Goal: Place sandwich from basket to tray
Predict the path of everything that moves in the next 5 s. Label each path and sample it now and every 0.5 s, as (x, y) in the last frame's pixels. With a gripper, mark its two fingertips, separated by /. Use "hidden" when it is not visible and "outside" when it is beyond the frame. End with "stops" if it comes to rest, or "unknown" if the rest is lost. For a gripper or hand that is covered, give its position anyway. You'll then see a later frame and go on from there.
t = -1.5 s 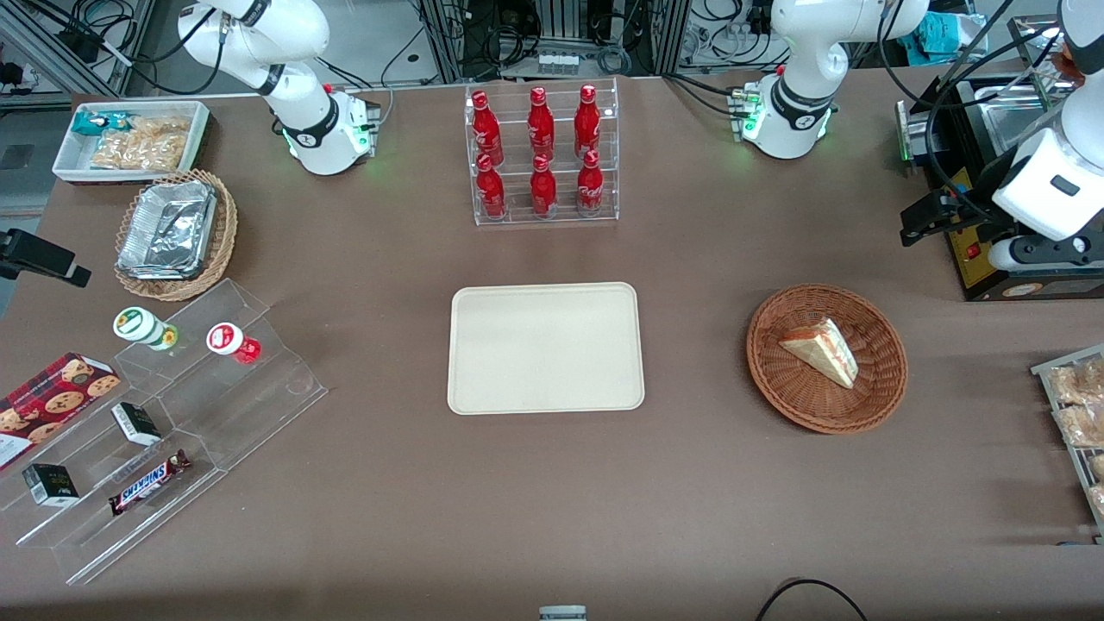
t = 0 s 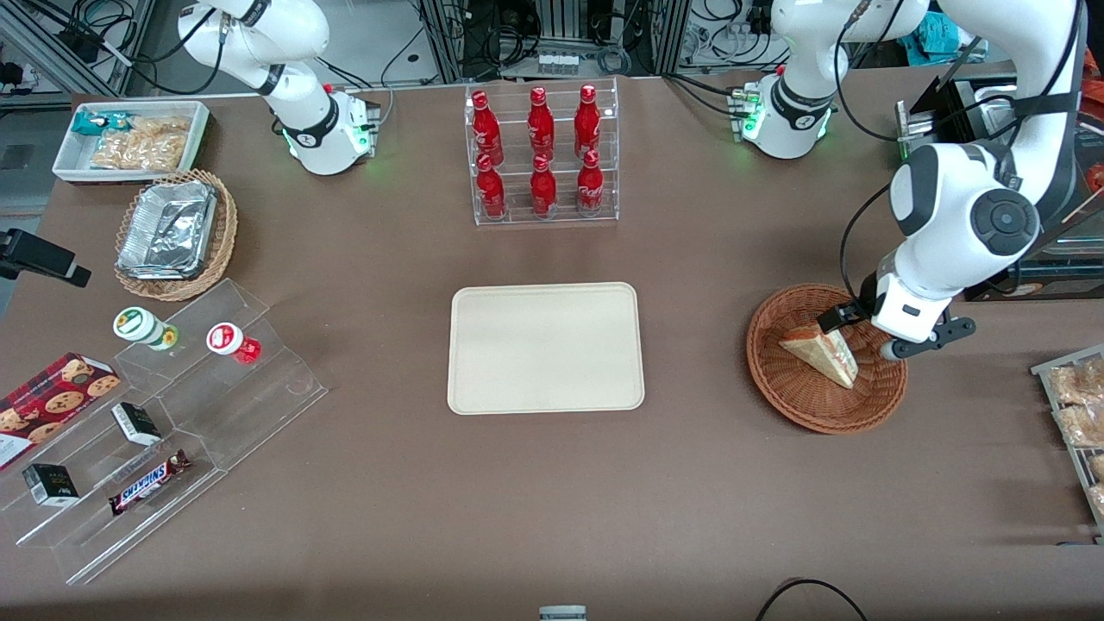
wedge sandwich: (823, 350) (823, 350) (823, 350) (815, 343) (753, 337) (642, 341) (551, 344) (542, 340) stops
gripper: (826, 329)/(871, 312) (825, 353)/(847, 315) (812, 359)/(824, 328) (823, 329)/(829, 320) (736, 329)/(744, 326) (613, 322)/(621, 320) (546, 326)/(553, 324) (538, 323)/(549, 322) (519, 326)/(562, 317) (576, 317)/(628, 299) (696, 301)/(751, 288)

